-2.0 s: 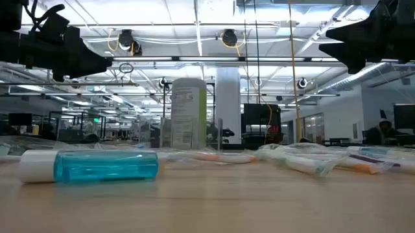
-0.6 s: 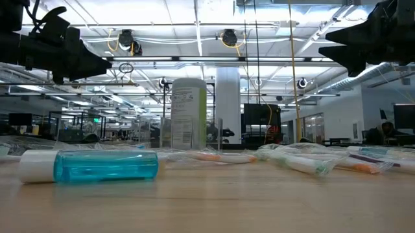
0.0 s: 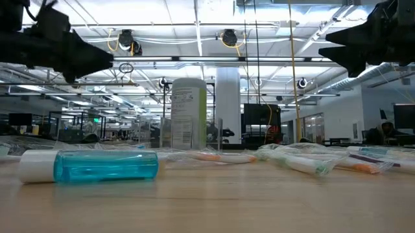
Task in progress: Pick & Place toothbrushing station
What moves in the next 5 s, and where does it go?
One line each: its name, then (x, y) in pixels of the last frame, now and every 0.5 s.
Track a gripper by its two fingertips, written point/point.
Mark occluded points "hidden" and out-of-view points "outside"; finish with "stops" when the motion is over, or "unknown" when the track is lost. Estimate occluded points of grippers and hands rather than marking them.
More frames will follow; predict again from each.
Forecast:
wrapped blue toothbrush: (104, 148) (104, 148) (104, 148) (104, 148) (104, 148) (104, 148) (102, 147) (96, 132) (153, 77) (166, 82) (157, 110)
robot's left gripper: (114, 63)/(113, 55) (113, 51)/(106, 39) (129, 31)/(124, 18) (128, 80)/(129, 72) (87, 114)/(81, 110) (125, 145)/(135, 143) (127, 159)/(134, 159) (142, 119)/(142, 119) (166, 57)/(166, 57) (175, 67)/(175, 67) (169, 92)/(170, 92)
robot's right gripper: (326, 48)/(320, 59) (322, 59)/(316, 69) (296, 31)/(290, 42) (275, 81)/(273, 85) (273, 89)/(272, 91) (272, 86)/(271, 88) stops

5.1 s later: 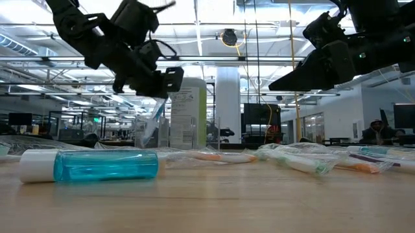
wrapped blue toothbrush: (155, 115) (162, 116) stops
wrapped light green toothbrush: (279, 150) (279, 150) (279, 150) (279, 150) (279, 150) (279, 150) (279, 150) (275, 150) (249, 81) (215, 62) (201, 95)
robot's left gripper: (166, 97)/(167, 97) (162, 105)/(164, 105) (161, 100)/(170, 100) (162, 71)/(171, 68) (162, 59)/(169, 56) (145, 64)/(151, 60) (139, 62)/(145, 57) (141, 68)/(147, 65) (142, 69)/(148, 65) (147, 61)/(153, 57) (147, 61)/(152, 58)
robot's right gripper: (272, 86)/(270, 87) (272, 86)/(270, 87) (272, 86)/(270, 87) (272, 86)/(270, 87) (272, 91)/(271, 93) (268, 108)/(274, 108) (264, 139)/(273, 136) (268, 151)/(271, 151) (238, 72)/(238, 72) (208, 47)/(208, 48) (196, 85)/(197, 85)

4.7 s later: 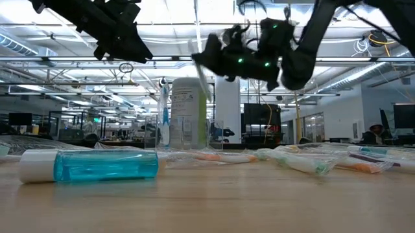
wrapped light green toothbrush: (200, 72) (202, 110) (199, 114) (197, 118) stops
wrapped green toothbrush: (42, 149) (42, 149) (42, 149) (42, 149) (47, 150) (55, 151) (63, 152) (72, 152) (87, 152) (92, 153) (132, 104)
robot's left gripper: (147, 61)/(153, 57) (146, 62)/(151, 58) (145, 59)/(151, 53) (121, 82)/(126, 76) (72, 122)/(56, 125) (48, 147)/(23, 152) (23, 148)/(1, 150) (51, 150)/(32, 154) (100, 135)/(79, 142) (99, 165)/(75, 173) (141, 98)/(140, 98)
robot's right gripper: (194, 59)/(195, 60) (194, 96)/(196, 97) (198, 101)/(202, 102) (220, 91)/(225, 92) (237, 94)/(243, 94) (238, 94)/(243, 94) (233, 93)/(238, 95) stops

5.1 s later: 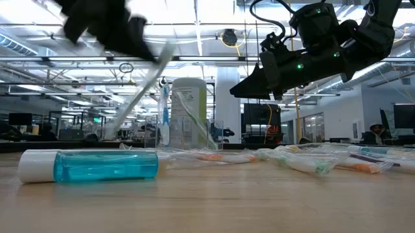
blue mouthwash bottle: (89, 166) (89, 166) (89, 166) (89, 166) (89, 166) (89, 166) (89, 166) (89, 168) (88, 169) (121, 120) (170, 69)
wrapped green toothbrush: (141, 92) (180, 41) (170, 106) (167, 111) stops
robot's left gripper: (162, 61)/(162, 61) (184, 17)/(184, 17) (174, 83)/(175, 83) (160, 98)/(165, 99) (160, 84)/(171, 85) (161, 62)/(164, 54) (141, 96)/(141, 84) (83, 150)/(65, 137) (63, 176)/(33, 173) (78, 156)/(63, 156) (169, 48)/(164, 52)
robot's right gripper: (232, 91)/(236, 94) (232, 90)/(236, 94) (233, 93)/(237, 97) (234, 98)/(239, 103) (237, 102)/(241, 106) (238, 100)/(241, 105) (237, 98)/(239, 101) (233, 93)/(237, 96) stops

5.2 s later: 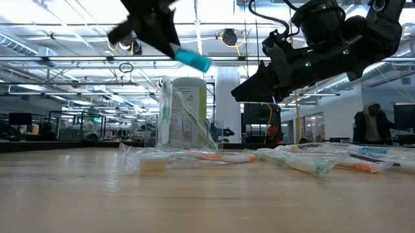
blue mouthwash bottle: (187, 57) (179, 100) (178, 122) (183, 132) stops
wrapped pale orange toothbrush: (314, 151) (314, 151) (314, 151) (314, 151) (314, 151) (314, 151) (314, 151) (314, 151) (301, 115) (265, 66) (249, 49)
robot's left gripper: (179, 52)/(175, 57) (177, 94)/(170, 97) (178, 105)/(167, 110) (188, 89)/(173, 99) (171, 43)/(168, 45) (157, 35)/(157, 29) (164, 69)/(164, 63) (166, 68)/(169, 59) (169, 63)/(174, 54) (180, 36)/(185, 21) (181, 32)/(186, 17)
robot's right gripper: (234, 95)/(238, 99) (235, 94)/(238, 98) (235, 94)/(238, 99) (234, 93)/(238, 98) (265, 110)/(270, 111) (296, 133)/(303, 132) (308, 154)/(314, 151) (309, 154)/(310, 154) (280, 104)/(280, 104) (253, 51)/(253, 51) (242, 31)/(242, 31)

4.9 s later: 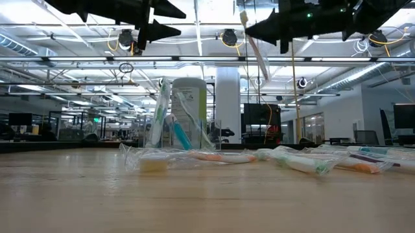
wrapped pale orange toothbrush: (255, 47) (226, 60) (205, 93) (207, 115) (200, 119) stops
wrapped purple toothbrush: (156, 155) (156, 155) (156, 155) (156, 155) (156, 155) (156, 155) (156, 155) (156, 155) (154, 155) (163, 146) (178, 53)
wrapped orange toothbrush: (196, 159) (196, 159) (196, 159) (196, 159) (196, 159) (196, 159) (196, 159) (196, 159) (196, 159) (213, 162) (215, 162)
robot's left gripper: (181, 32)/(186, 17) (181, 32)/(186, 18) (181, 37)/(185, 23) (181, 37)/(184, 22) (175, 34)/(175, 12) (166, 82)/(167, 66) (181, 113)/(167, 120) (178, 145)/(157, 155) (173, 159)/(157, 165) (165, 153)/(163, 154) (181, 35)/(181, 35)
robot's right gripper: (246, 30)/(246, 31) (224, 48)/(224, 48) (204, 81)/(204, 81) (204, 101)/(206, 102) (205, 96)/(211, 97) (219, 83)/(224, 84) (224, 90)/(229, 90) (232, 102)/(236, 102) (238, 111)/(242, 111) stops

